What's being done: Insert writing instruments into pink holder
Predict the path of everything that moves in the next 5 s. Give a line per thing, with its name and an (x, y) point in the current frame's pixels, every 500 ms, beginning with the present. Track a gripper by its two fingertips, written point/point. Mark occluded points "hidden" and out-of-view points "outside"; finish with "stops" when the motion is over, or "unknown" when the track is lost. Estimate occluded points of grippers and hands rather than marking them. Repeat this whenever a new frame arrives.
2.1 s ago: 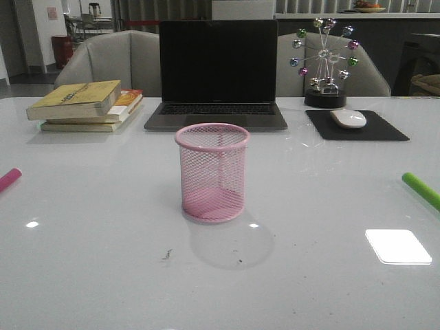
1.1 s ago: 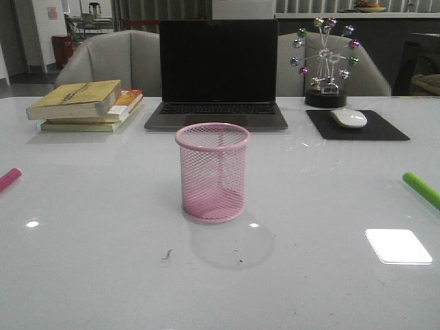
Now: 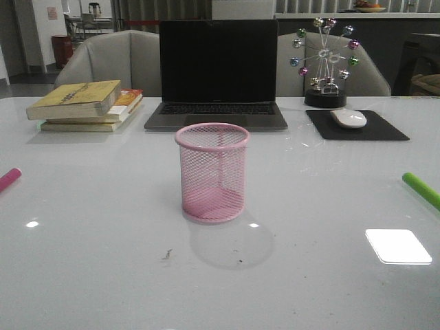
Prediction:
green marker pen: (428, 195) (428, 195) (428, 195) (428, 195) (428, 195) (428, 188) (401, 138) (309, 66) (269, 103) (230, 139) (208, 159)
robot's right gripper: outside outside outside (428, 175)/outside (402, 193)/outside (411, 196)/(432, 195) (375, 115)/(395, 114) (268, 5)/(290, 4) (214, 36)/(234, 35) (196, 115)/(220, 111) (204, 40)/(243, 39)

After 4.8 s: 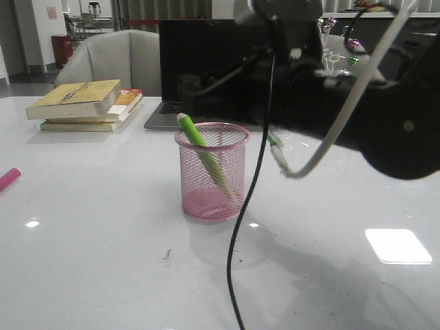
pink marker pen: (5, 181) (5, 181) (5, 181) (5, 181) (5, 181) (5, 181) (5, 181) (2, 183) (8, 136) (89, 55) (175, 70)
robot's left gripper: outside outside outside outside outside outside/(2, 181) outside/(20, 184) outside/(13, 188) (13, 142)/(28, 141) outside (230, 12)/(248, 11)
robot's right gripper: (190, 88)/(225, 85) (272, 40)/(314, 36) (429, 62)/outside outside stops

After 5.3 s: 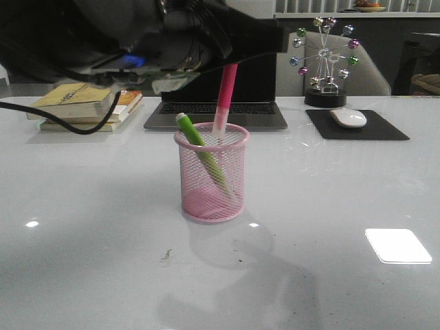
pink marker pen: (225, 93) (223, 135) (220, 159) stops
robot's left gripper: (250, 49)/(267, 49) (248, 81)/(271, 83) (243, 41)/(283, 46) (58, 42)/(87, 55) outside outside outside outside outside outside outside

